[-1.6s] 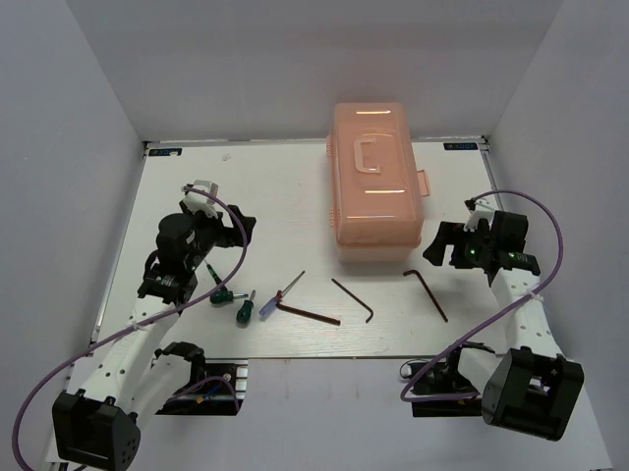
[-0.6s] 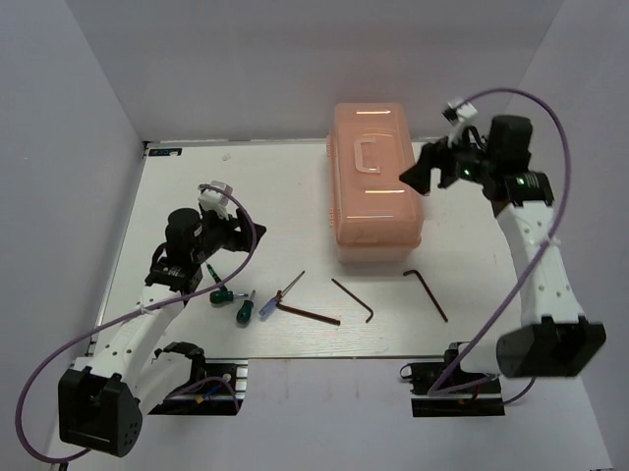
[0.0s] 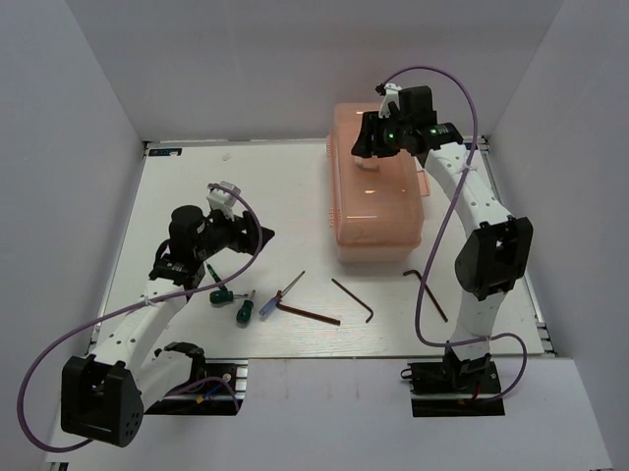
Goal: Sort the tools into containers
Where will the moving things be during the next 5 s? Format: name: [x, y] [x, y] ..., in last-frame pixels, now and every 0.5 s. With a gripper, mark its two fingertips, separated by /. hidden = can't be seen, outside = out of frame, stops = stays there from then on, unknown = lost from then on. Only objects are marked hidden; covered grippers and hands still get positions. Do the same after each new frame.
pink plastic toolbox: [376, 182] [376, 182] [376, 182] [375, 183] [375, 183] [375, 183] [375, 183] [374, 183] [372, 183] [373, 176] [367, 167]
robot's left gripper: [252, 222]/[273, 232] [263, 222]/[282, 232] [283, 194]/[298, 202] [312, 157]/[325, 165] [340, 155]/[353, 161] [356, 152]/[370, 156] [358, 151]/[370, 153] [364, 151]/[368, 151] [364, 151]/[368, 151] [366, 146]/[370, 145] [313, 126]/[317, 125]
robot's right gripper: [353, 152]/[366, 150] [348, 152]/[367, 154] [350, 152]/[361, 155] [352, 150]/[359, 153] [354, 148]/[360, 151] [353, 147]/[361, 151] [391, 128]/[406, 133] [433, 183]/[451, 187] [422, 193]/[431, 198] [428, 195]/[429, 196] [434, 177]/[435, 178]

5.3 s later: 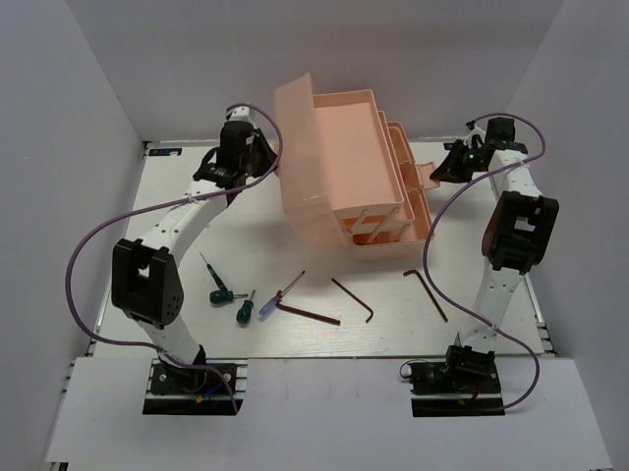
pink plastic toolbox: [354, 172] [351, 178] [349, 184] stops
medium brown hex key: [427, 292] [427, 292] [427, 292] [427, 292] [427, 292] [430, 290] [429, 289] [427, 262] [419, 198] [388, 203] [386, 203]
thick brown hex key: [307, 312] [307, 312] [307, 312] [307, 312] [307, 312] [307, 312] [307, 312] [307, 312] [309, 308] hidden [347, 279]
robot's left gripper: [273, 160]/[276, 159] [227, 178]/[252, 167] [208, 178]/[237, 167] [216, 267]/[231, 259] [233, 264]/[253, 260] [281, 265]/[297, 278] [308, 287]/[322, 307] [309, 290]/[317, 312] [304, 292]/[309, 312] [309, 303]/[310, 305] [354, 277]/[355, 279]
robot's right gripper: [434, 177]/[435, 178] [439, 179]/[440, 180] [432, 182]/[451, 192] [442, 249]/[445, 248] [422, 293]/[433, 286] [429, 284]/[429, 284] [427, 297]/[428, 297] [422, 257]/[422, 256] [418, 190]/[421, 190] [400, 193]/[425, 193] [418, 238]/[418, 238]

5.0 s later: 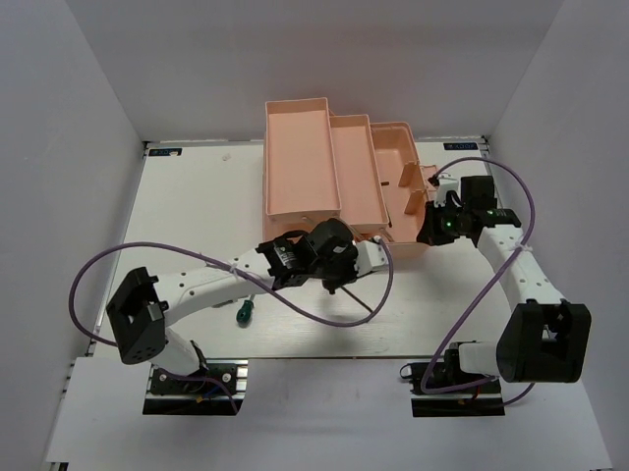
thick brown hex key: [347, 279] [360, 266] [374, 245] [417, 199] [402, 186] [399, 207] stops
thin brown hex key: [355, 299] [355, 299] [355, 299] [355, 299] [355, 299] [355, 299] [355, 299] [355, 299] [355, 299] [352, 302] [372, 292]
robot's left gripper: [355, 277]/[355, 279] [359, 267]/[360, 269] [374, 245]/[374, 246] [419, 198]/[420, 200] [404, 174]/[414, 182] [396, 172]/[403, 178] [256, 255]/[277, 259] [245, 273]/[268, 276] [241, 278]/[264, 280] [242, 281]/[265, 282] [254, 284]/[277, 286]
robot's right gripper: [418, 238]/[418, 238] [422, 245]/[423, 245] [416, 250]/[424, 248] [418, 257]/[422, 256] [410, 261]/[425, 255] [391, 291]/[397, 281] [368, 303]/[373, 293] [364, 298]/[370, 289] [359, 305]/[364, 296] [355, 302]/[355, 302] [372, 292]/[372, 292]

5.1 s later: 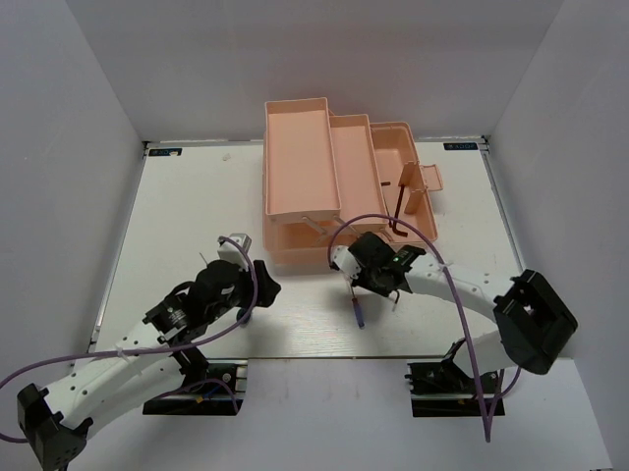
thin brown hex key: [377, 289] hidden hidden hidden [395, 206] stops
blue-handled screwdriver: [355, 300] [354, 298] [354, 298] [354, 298] [354, 298] [354, 298] hidden hidden hidden hidden [366, 186]
robot's left gripper: [257, 283]/[279, 286] [261, 283]/[283, 285] [280, 289]/[299, 293] [319, 285]/[336, 293] [345, 292]/[365, 300] [350, 308]/[369, 313] [353, 309]/[358, 310] [384, 267]/[388, 269] [374, 182]/[379, 183] [356, 179]/[377, 182] [273, 199]/[286, 199]
robot's right gripper: [379, 284]/[379, 284] [388, 278]/[388, 278] [416, 248]/[416, 248] [415, 214]/[415, 214] [395, 203]/[416, 194] [414, 217]/[437, 214] [412, 234]/[440, 231] [435, 244]/[435, 244] [432, 248]/[433, 248] [412, 258]/[426, 254] [383, 275]/[383, 275]

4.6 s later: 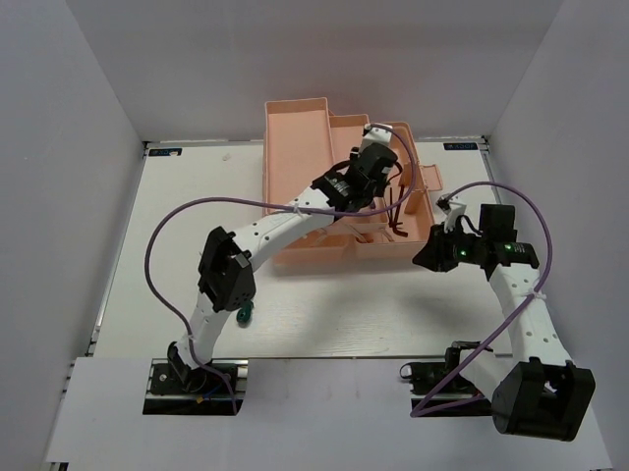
slim green-and-black screwdriver: hidden hidden hidden [213, 274] [213, 274] [213, 249] [235, 169] [327, 141] [384, 143] hidden hidden
robot's left gripper: [363, 176]/[376, 179] [224, 215]/[247, 208] [210, 270]/[231, 261] [210, 276]/[228, 265] [215, 284]/[226, 277] [218, 277]/[222, 274] [232, 192]/[236, 191] [326, 156]/[329, 157] [377, 162]/[382, 162] [360, 182]/[365, 182] [370, 175]/[377, 176]
robot's right gripper: [413, 259]/[416, 258] [368, 283]/[369, 279] [367, 287]/[370, 280] [371, 284]/[374, 276] [373, 281]/[377, 273] [370, 287]/[384, 262] [391, 262]/[391, 262] [414, 246]/[414, 246] [424, 241]/[424, 241] [421, 241]/[426, 240] [387, 267]/[391, 262]

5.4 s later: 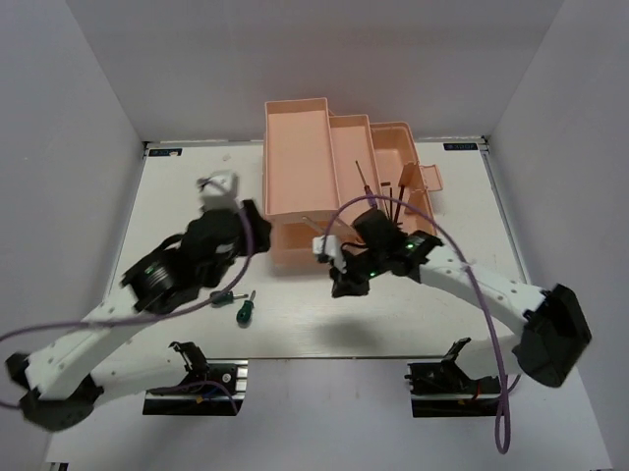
stubby green screwdriver: [246, 309] [246, 309] [246, 309] [245, 307] [255, 313] [264, 313] [260, 290] [267, 220] hidden [321, 159] [321, 159]
robot's left gripper: [251, 225]/[273, 224] [210, 275]/[240, 274] [153, 271]/[169, 261] [171, 273]/[191, 266] [172, 277]/[191, 271] [195, 286]/[217, 278] [204, 298]/[224, 286] [215, 300]/[235, 286] [222, 298]/[246, 280] [212, 306]/[229, 285] [216, 301]/[222, 291]
robot's right gripper: [332, 294]/[332, 292] [292, 318]/[297, 298] [250, 322]/[264, 309] [233, 316]/[254, 308] [241, 311]/[255, 305] [261, 316]/[267, 311] [250, 300]/[253, 294] [259, 205]/[265, 198] [290, 166]/[313, 146] [342, 183]/[370, 166] [374, 206]/[403, 194]

